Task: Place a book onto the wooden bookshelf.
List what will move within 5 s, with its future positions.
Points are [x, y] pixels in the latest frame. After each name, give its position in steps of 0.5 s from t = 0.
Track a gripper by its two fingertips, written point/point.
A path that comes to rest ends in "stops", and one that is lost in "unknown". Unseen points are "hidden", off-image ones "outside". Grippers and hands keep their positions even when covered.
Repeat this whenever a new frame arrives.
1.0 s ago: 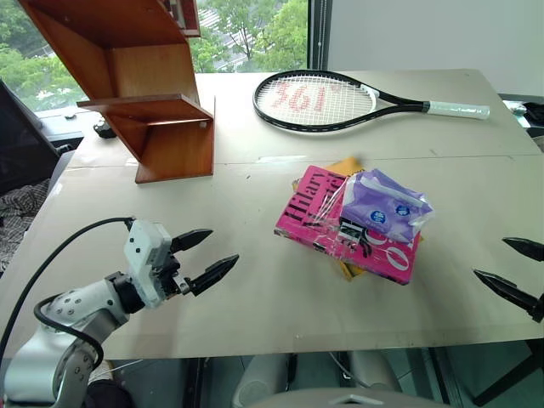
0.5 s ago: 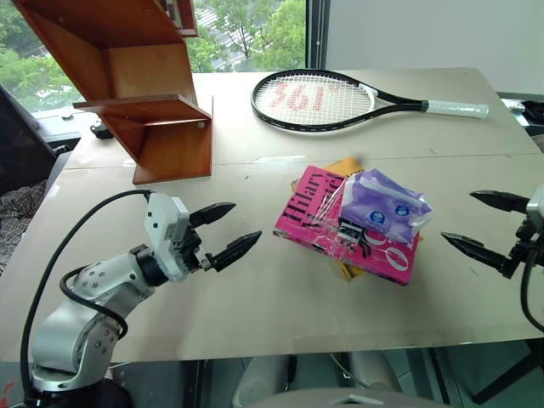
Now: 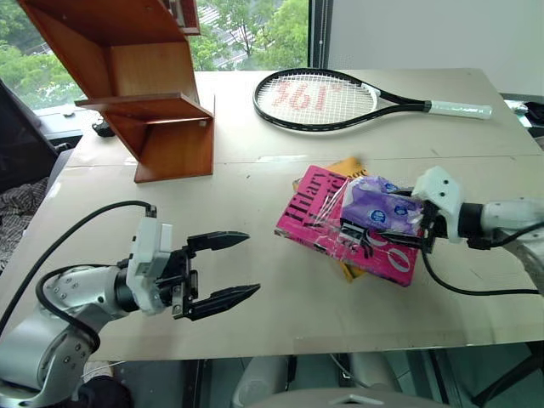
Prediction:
purple tissue pack: [383, 208] [425, 178] [448, 190] [461, 197] [461, 197] [461, 197] [461, 197] [461, 197] [470, 202] [472, 204] [464, 199]
pink book: [350, 223] [352, 221] [348, 220] [351, 221] [348, 220] [335, 215] [320, 213] [320, 213] [327, 214] [330, 209] [308, 197]
left gripper: [250, 236]/[260, 286] [256, 231]/[269, 281] [270, 224]/[283, 276] [268, 230]/[280, 280] [251, 238]/[265, 283] [244, 246]/[260, 290] [242, 252]/[264, 287] [285, 249]/[280, 259] [304, 221]/[305, 248] [306, 200]/[304, 223] [284, 195]/[282, 213]
right gripper: [381, 195]/[375, 232] [423, 180]/[418, 192] [439, 197]/[434, 206] [481, 197]/[460, 220] [429, 239]/[426, 244] [393, 243]/[390, 250] [392, 229]/[387, 241] [427, 230]/[419, 281] [429, 235]/[422, 291] [425, 232]/[413, 287] [413, 222]/[398, 274]

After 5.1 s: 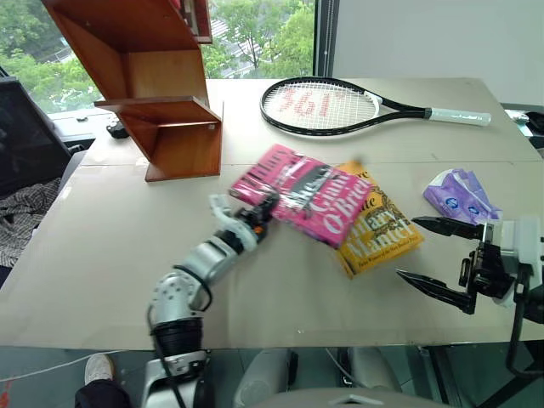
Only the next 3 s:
purple tissue pack: [462, 198] [464, 197] [451, 190] [448, 189] [443, 188] [446, 189] [452, 192]
pink book: [302, 195] [268, 47] [200, 7] [146, 58] [129, 77] [129, 80] [132, 80]
left gripper: [278, 195]/[276, 212] [237, 0]/[242, 25] [174, 0]/[178, 30] [141, 42]/[144, 72] [135, 61]/[137, 90] [177, 91]/[192, 126] [250, 145]/[284, 170]
right gripper: [411, 219]/[395, 270] [405, 178]/[387, 226] [408, 169]/[388, 216] [429, 140]/[405, 189] [441, 123]/[415, 177] [443, 127]/[418, 177] [444, 136]/[422, 179]

